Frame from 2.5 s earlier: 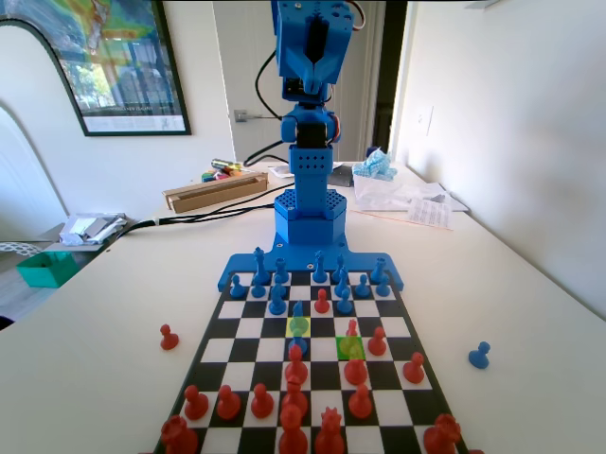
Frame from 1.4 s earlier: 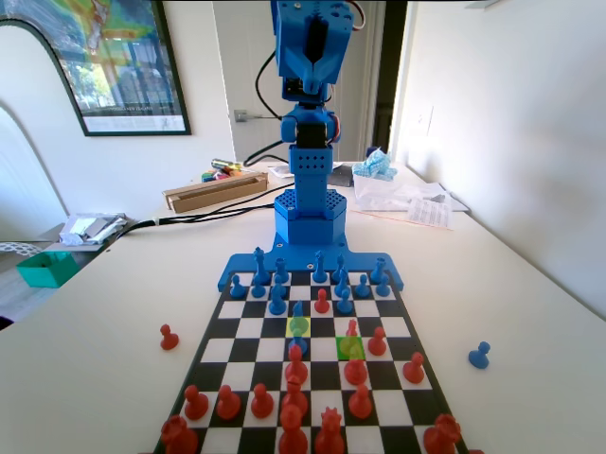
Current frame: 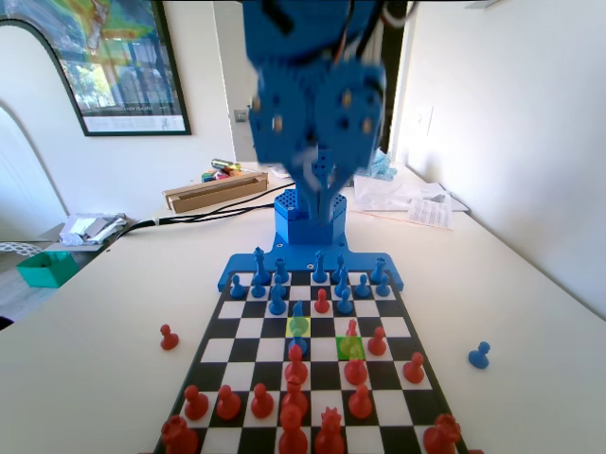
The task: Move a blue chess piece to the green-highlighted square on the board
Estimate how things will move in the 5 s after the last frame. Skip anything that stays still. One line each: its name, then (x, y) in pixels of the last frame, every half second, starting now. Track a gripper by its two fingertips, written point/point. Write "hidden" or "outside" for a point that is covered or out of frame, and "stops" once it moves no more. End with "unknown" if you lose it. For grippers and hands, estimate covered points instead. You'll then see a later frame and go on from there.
red chess knight: (351, 340) (351, 340) (351, 340) (351, 340) (351, 340) (351, 340) (347, 332) (317, 304) (200, 281) (181, 303) (161, 324)
gripper: (312, 258)/(313, 258) (333, 324)/(352, 327) (335, 342)/(352, 345) (340, 348)/(358, 351) (344, 353)/(361, 355) (344, 350)/(346, 350) (341, 346)/(343, 346) (320, 310)/(322, 310) (187, 289)/(188, 290) (168, 311)/(168, 312) (161, 333)/(161, 334)

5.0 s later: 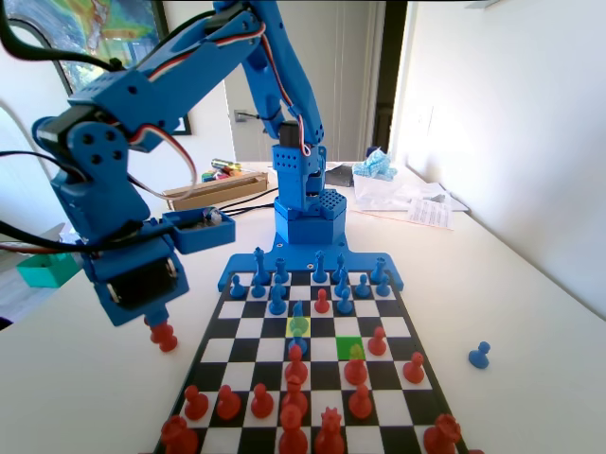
red chess knight: (160, 325) (168, 339) (174, 355) stops
gripper: (160, 335)/(161, 336) (163, 345)/(164, 346) (174, 365)/(175, 366) (172, 363)/(181, 373) (189, 319)/(211, 331) (281, 302)/(307, 307) (299, 316)/(321, 318) (296, 333)/(317, 335) (293, 338)/(310, 340) (294, 339)/(303, 340) (294, 337)/(298, 338)

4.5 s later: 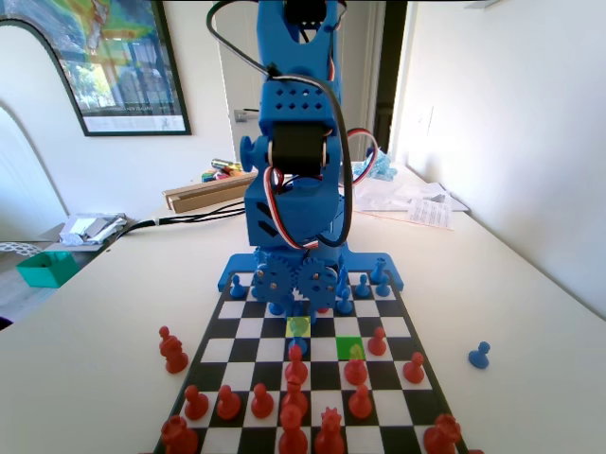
blue chess knight: (298, 321) (300, 319) (318, 319) (354, 324) (349, 341) stops
gripper: (294, 339)/(304, 340) (295, 338)/(298, 338) (309, 343)/(313, 344) (347, 350)/(351, 351) (344, 363)/(347, 363) (344, 365)/(351, 365) (339, 357)/(350, 358) (360, 308)/(377, 308) (334, 141)/(346, 141) (319, 121)/(327, 122) (313, 143)/(318, 143)

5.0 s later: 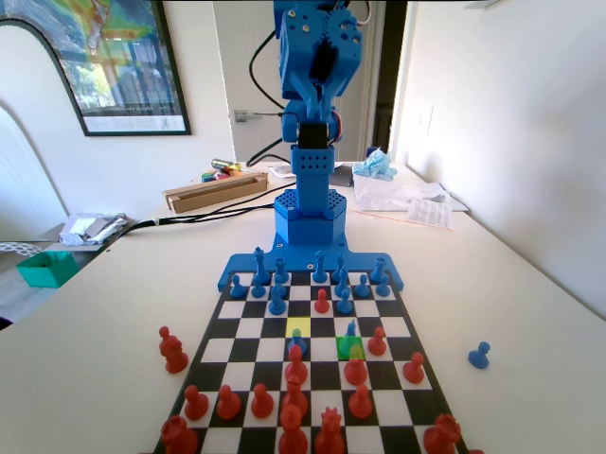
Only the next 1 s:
gripper: (313, 143)/(318, 143) (308, 114)/(308, 114) (304, 109)/(308, 110)

